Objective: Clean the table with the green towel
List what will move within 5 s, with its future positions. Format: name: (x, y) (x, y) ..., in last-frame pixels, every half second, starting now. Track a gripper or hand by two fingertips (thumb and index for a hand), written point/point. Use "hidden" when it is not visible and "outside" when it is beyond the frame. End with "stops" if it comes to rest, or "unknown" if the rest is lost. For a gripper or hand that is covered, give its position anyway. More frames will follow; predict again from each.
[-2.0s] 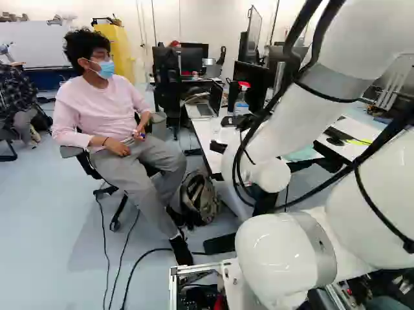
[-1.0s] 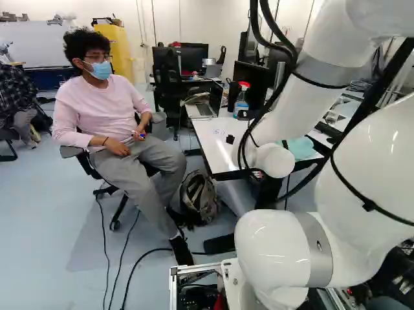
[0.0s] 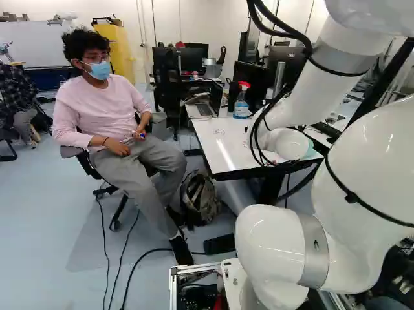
robot's right gripper: (250, 129)/(278, 133) (259, 127)/(289, 132) (267, 133)/(297, 139) (277, 134)/(306, 140) (283, 136)/(313, 143) (284, 137)/(314, 144) (283, 139)/(313, 146) (283, 140)/(312, 148) (282, 141)/(312, 149) stops

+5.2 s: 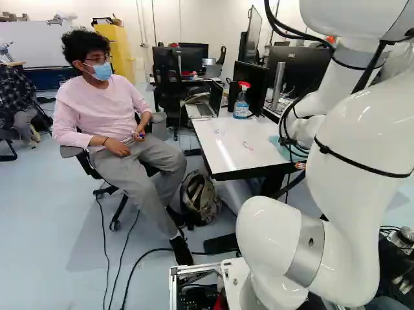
green towel: (293, 146) (293, 146) (292, 145) (287, 142) (276, 140) (266, 138) (260, 139) stops
robot's right gripper: (282, 144)/(311, 152) (292, 147)/(299, 149) (294, 146)/(297, 147) (287, 136)/(290, 137) (276, 134)/(279, 134) (265, 134)/(268, 134) (259, 134)/(262, 134) (258, 137)/(261, 137) stops

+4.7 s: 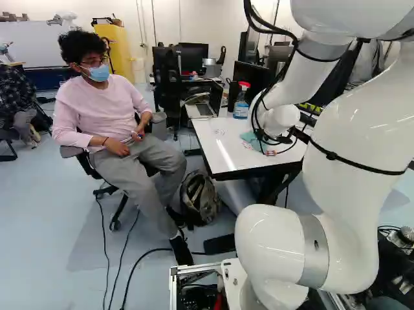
green towel: (259, 141) (259, 141) (259, 141) (254, 140) (246, 140) (245, 143) (250, 144) (256, 143) (253, 140) (246, 140) (240, 142)
blue-capped marker: (138, 134) (138, 134) (138, 134) (137, 134) (136, 134) (137, 134) (138, 134) (139, 134) (148, 129) (154, 125) (158, 123)
human hand on the left: (127, 149)/(129, 154) (127, 149)/(129, 154) (127, 149)/(129, 154) (127, 150)/(129, 155) (126, 150)/(128, 155) (128, 149)/(130, 155) (129, 149)/(131, 154) (130, 146)/(131, 152) (147, 124)/(148, 128) (187, 104)/(191, 103) (197, 91)/(201, 91)
human hand on the right: (136, 133)/(138, 139) (136, 133)/(138, 139) (136, 133)/(138, 139) (135, 133)/(137, 139) (134, 134)/(136, 139) (135, 133)/(137, 139) (136, 133)/(138, 139) (138, 133)/(140, 138) (146, 129)/(148, 134) (156, 123)/(157, 128) (161, 121)/(161, 127)
robot's right gripper: (258, 139)/(260, 139) (258, 140)/(260, 140) (258, 142)/(260, 142) (252, 140)/(255, 141) (243, 140)/(245, 140) (242, 144)/(244, 145) (251, 146)/(254, 146) (259, 144)/(262, 144) (255, 140)/(258, 140) (246, 140)/(249, 140) (239, 142)/(242, 142)

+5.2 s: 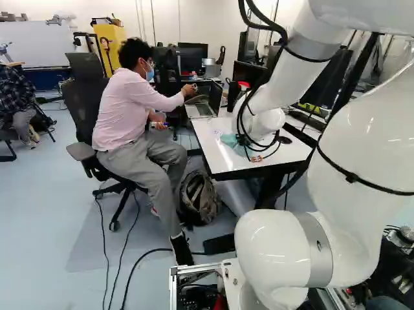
green towel: (239, 143) (243, 147) (252, 146) (259, 145) (261, 144) (261, 144) (265, 143) (268, 143) (270, 142) (272, 141) (261, 139)
smartphone: (193, 88) (171, 96) (163, 100) (160, 104) stops
human hand on the left: (193, 87)/(197, 90) (174, 94)/(177, 96) (166, 96)/(168, 94) (165, 101)/(167, 98) (164, 103)/(166, 100) stops
robot's right gripper: (239, 144)/(242, 144) (245, 148)/(248, 148) (255, 147)/(258, 148) (263, 146)/(266, 146) (264, 144)/(267, 144) (263, 143)/(266, 143) (264, 142)/(266, 143) (272, 140)/(275, 141) (279, 140)/(282, 140) (275, 139)/(278, 139) (263, 136)/(266, 137)

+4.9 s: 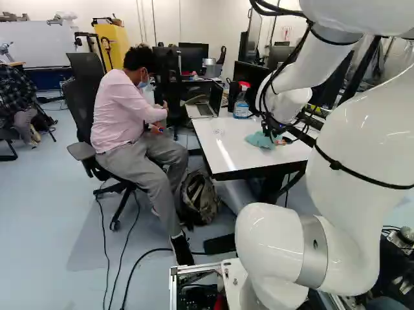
green towel: (263, 139) (253, 137) (246, 133) (239, 128) (233, 126) (228, 124) (226, 124) (225, 124) stops
blue-capped marker: (156, 127) (156, 128) (155, 127) (154, 126) (152, 116) (150, 105) (151, 108) (152, 113) (153, 118) (149, 125) (147, 129)
smartphone: (159, 106) (160, 103) (156, 100) (150, 98) (150, 102) (149, 107) (147, 116) (145, 126) (142, 136) (141, 137) (139, 138)
human hand on the left: (163, 104)/(165, 101) (164, 101)/(164, 98) (158, 98)/(160, 95) (151, 96)/(154, 94) (150, 101)/(152, 102) (148, 107)/(150, 110) (147, 116)/(148, 120) (145, 126)/(147, 130) (143, 136)/(145, 140) (142, 137)/(144, 141) (139, 138)/(141, 142)
human hand on the right: (157, 127)/(158, 132) (157, 127)/(158, 132) (155, 126)/(157, 131) (154, 124)/(156, 129) (152, 115)/(156, 119) (150, 105)/(155, 109) (151, 107)/(155, 111) (152, 112)/(154, 116) (154, 116)/(154, 121) (149, 123)/(151, 128) (146, 127)/(147, 133)
robot's right gripper: (266, 137)/(269, 137) (255, 135)/(258, 135) (246, 129)/(248, 130) (241, 124)/(243, 124) (235, 120)/(237, 120) (228, 119)/(231, 119) (227, 118)/(229, 118) (226, 120)/(228, 120) (226, 122)/(228, 122) (226, 125)/(228, 125) (226, 128)/(229, 128)

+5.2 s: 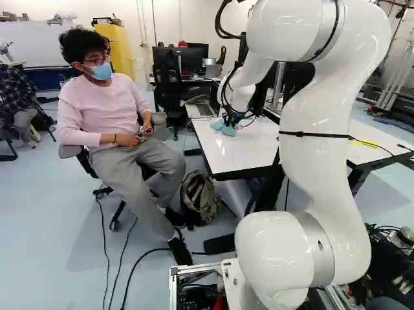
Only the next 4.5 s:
green towel: (224, 127) (223, 127) (219, 126) (212, 126) (210, 129) (213, 131) (220, 132) (224, 130) (219, 128) (212, 128)
robot's right gripper: (226, 128)/(229, 128) (226, 128)/(229, 128) (220, 126)/(223, 126) (212, 126)/(215, 126) (209, 129)/(211, 129) (215, 132)/(217, 132) (223, 133)/(225, 133) (227, 131)/(230, 131) (221, 128)/(223, 128) (213, 127)/(215, 127)

